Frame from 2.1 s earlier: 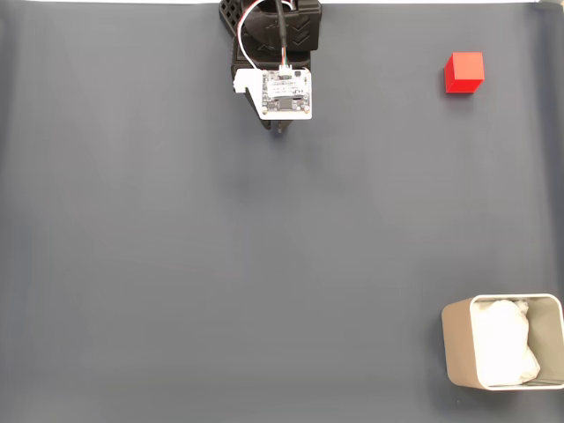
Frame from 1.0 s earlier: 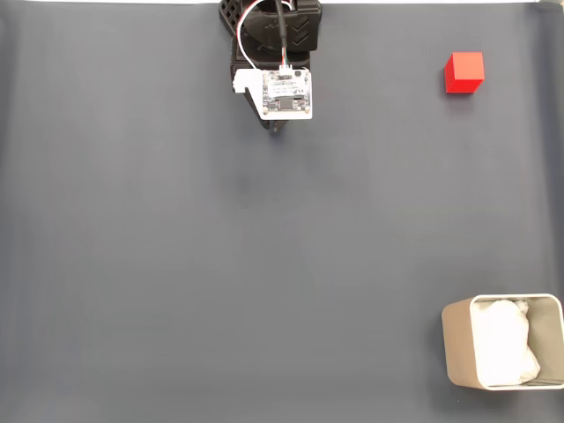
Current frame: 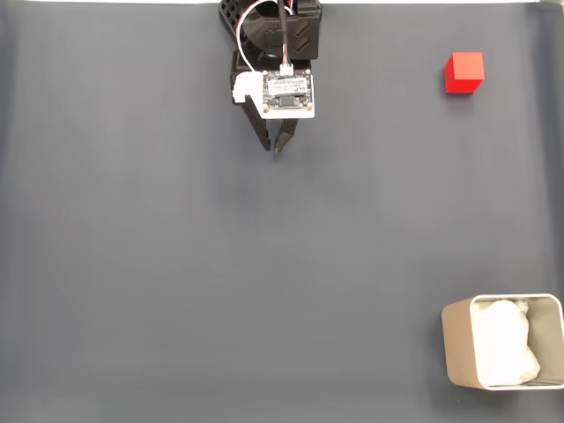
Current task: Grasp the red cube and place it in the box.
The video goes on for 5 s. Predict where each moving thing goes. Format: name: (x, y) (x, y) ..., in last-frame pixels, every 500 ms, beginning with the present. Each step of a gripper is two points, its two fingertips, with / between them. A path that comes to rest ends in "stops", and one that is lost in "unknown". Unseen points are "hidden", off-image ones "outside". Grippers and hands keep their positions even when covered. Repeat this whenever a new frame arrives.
black robot gripper: (269, 150)/(277, 152) (269, 162)/(278, 164) (279, 172)/(289, 173) (291, 181)/(303, 182) (330, 181)/(342, 180) (409, 147)/(418, 142) (459, 95)/(466, 87) (489, 41)/(493, 31) (470, 37)/(471, 18) (459, 41)/(458, 0) (456, 46)/(454, 0)

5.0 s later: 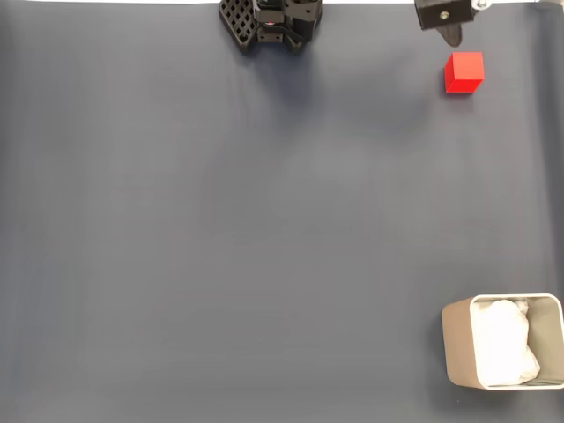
black robot gripper: (456, 46)/(454, 0) (462, 68)/(460, 11) (474, 78)/(471, 22) (469, 89)/(468, 34) (469, 93)/(468, 39) (471, 98)/(470, 44) (471, 97)/(470, 45) (470, 95)/(469, 44) (465, 94)/(465, 45) (462, 94)/(462, 48) (463, 94)/(464, 53)

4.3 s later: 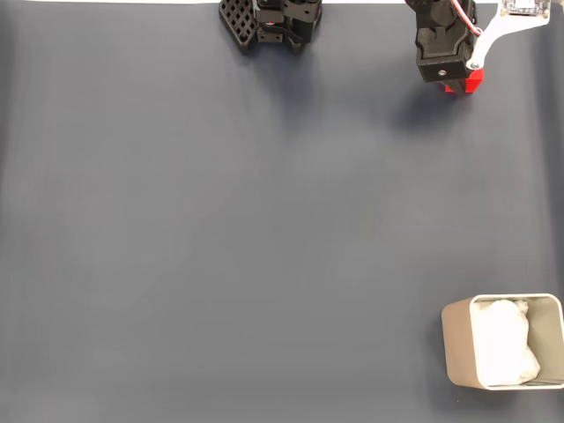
red cube: (464, 72) (464, 73) (463, 74) (463, 75) (482, 92) (501, 140) (509, 194) (517, 245) (522, 292) (523, 331) (528, 343)
black robot gripper: (461, 94)/(462, 46) (462, 94)/(463, 51) (464, 94)/(465, 57) (465, 93)/(466, 61) (483, 112)/(488, 78) (498, 162)/(515, 127) (502, 217)/(529, 182) (505, 268)/(539, 233) (506, 316)/(546, 281) (506, 354)/(548, 321) (513, 367)/(553, 332)

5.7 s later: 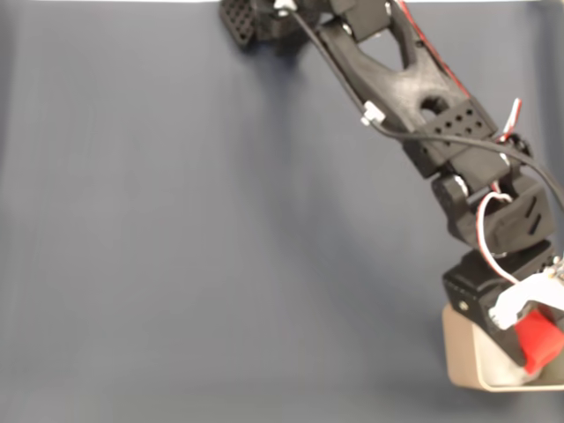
red cube: (537, 341) (536, 340) (536, 341) (529, 340) (499, 332) (493, 330) stops
black robot gripper: (523, 365)/(561, 330) (521, 364)/(561, 330) (521, 364)/(561, 330) (520, 366)/(561, 328) (521, 365)/(562, 313) (519, 366)/(562, 311) (519, 367)/(562, 313) (512, 369)/(550, 330) (440, 357)/(453, 352) (282, 258)/(294, 256) (269, 178)/(279, 179)

